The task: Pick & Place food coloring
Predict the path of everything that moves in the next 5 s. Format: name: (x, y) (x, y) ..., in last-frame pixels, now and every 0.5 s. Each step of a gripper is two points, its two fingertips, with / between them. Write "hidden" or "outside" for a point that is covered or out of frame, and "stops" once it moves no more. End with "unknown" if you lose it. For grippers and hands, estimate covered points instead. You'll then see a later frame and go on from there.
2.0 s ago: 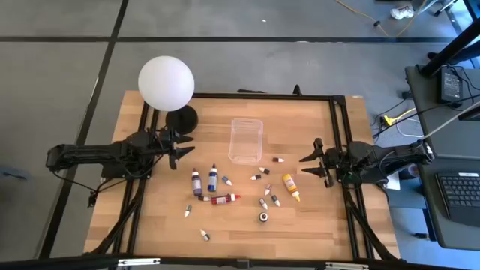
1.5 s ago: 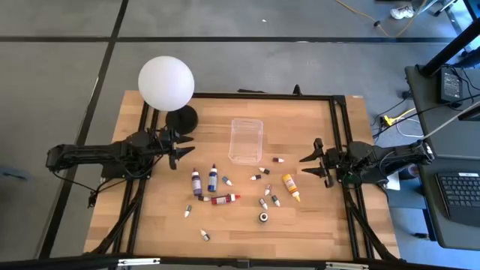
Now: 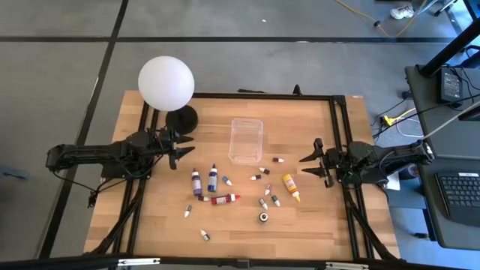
robot's right gripper: (301, 170)/(299, 161) (301, 170)/(299, 161) (301, 170)/(299, 161) (301, 169)/(299, 161) (301, 166)/(299, 156) (303, 162)/(300, 148) (297, 150)/(300, 137) (293, 176)/(301, 165) (291, 191)/(299, 179) (291, 202)/(300, 192) (292, 199)/(300, 190)

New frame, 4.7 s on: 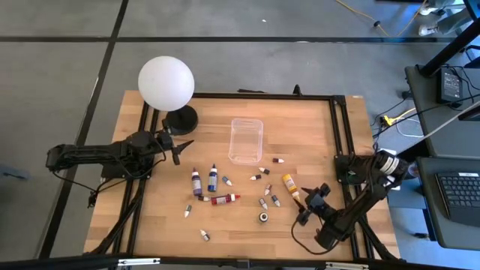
yellow food coloring bottle: (291, 187) (291, 187) (291, 187) (291, 187) (292, 187) (286, 176) (267, 154) (258, 128) (259, 120) hidden hidden
robot's right gripper: (293, 198)/(301, 188) (291, 198)/(299, 189) (292, 194)/(298, 188) (293, 192)/(297, 188) (293, 193)/(298, 188) (293, 189)/(299, 184) (273, 161)/(276, 154) (262, 127)/(264, 121) (267, 127)/(268, 121) (259, 126)/(261, 121) (254, 131)/(256, 126)

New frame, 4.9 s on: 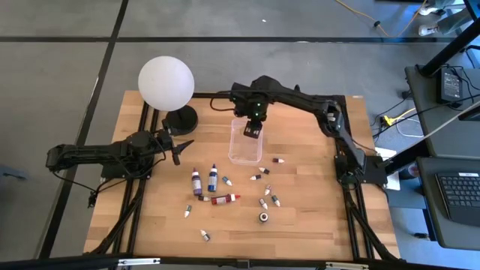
robot's right gripper: (254, 131)/(256, 126) (256, 133)/(258, 128) (263, 132)/(265, 127) (265, 129)/(266, 123) (265, 129)/(266, 124) (269, 133)/(270, 128) (270, 132)/(270, 126) (270, 126)/(270, 119) (271, 129)/(271, 122) (270, 136)/(270, 129) (271, 159)/(272, 152)

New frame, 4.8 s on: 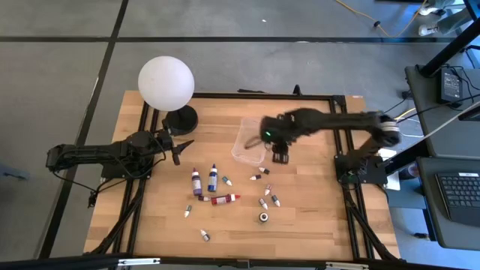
robot's left gripper: (191, 132)/(194, 141) (192, 133)/(195, 143) (194, 139)/(194, 149) (197, 153)/(199, 162) (194, 162)/(201, 168) (191, 172)/(200, 175) (189, 173)/(198, 175) (193, 177)/(201, 180) (198, 179)/(205, 182) stops
robot's right gripper: (274, 150)/(275, 142) (278, 164)/(280, 154) stops

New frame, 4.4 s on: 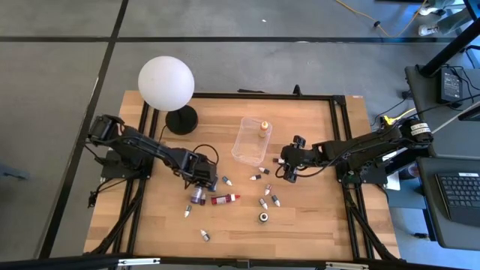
purple food coloring bottle: (198, 191) (202, 184) (207, 178) (211, 172) (228, 153) (245, 134) (254, 122) (253, 121) (250, 123) stops
robot's left gripper: (199, 181)/(205, 183) (199, 182)/(204, 184) (203, 179)/(207, 182) (223, 157)/(227, 161) (249, 128)/(251, 134) (259, 116)/(260, 121) (258, 115)/(260, 120) (256, 114)/(259, 119) (253, 115)/(256, 120) stops
robot's right gripper: (278, 164)/(281, 154) (278, 164)/(281, 154) (278, 164)/(281, 154) (277, 163)/(279, 153) (274, 158)/(278, 148) (275, 148)/(279, 138) (273, 141)/(278, 132) (271, 136)/(277, 128) (267, 132)/(272, 123) stops

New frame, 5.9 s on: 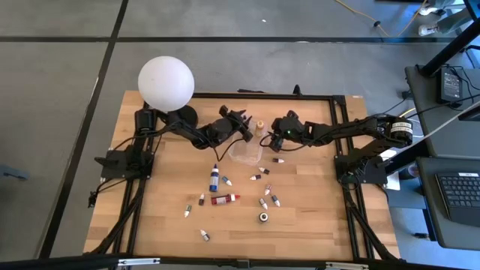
robot's left gripper: (246, 111)/(252, 116) (249, 110)/(254, 116) (235, 135)/(239, 142) (217, 143)/(222, 149) (216, 141)/(221, 147) (228, 145)/(232, 151) (221, 140)/(226, 145) (218, 150)/(222, 157) (223, 176)/(221, 184) stops
robot's right gripper: (268, 132)/(273, 124) (267, 135)/(272, 127) (264, 132)/(269, 123) (264, 127)/(269, 118) (266, 129)/(271, 121) (269, 133)/(273, 125) (274, 134)/(279, 125) (272, 167)/(271, 156) (272, 180)/(269, 168) stops

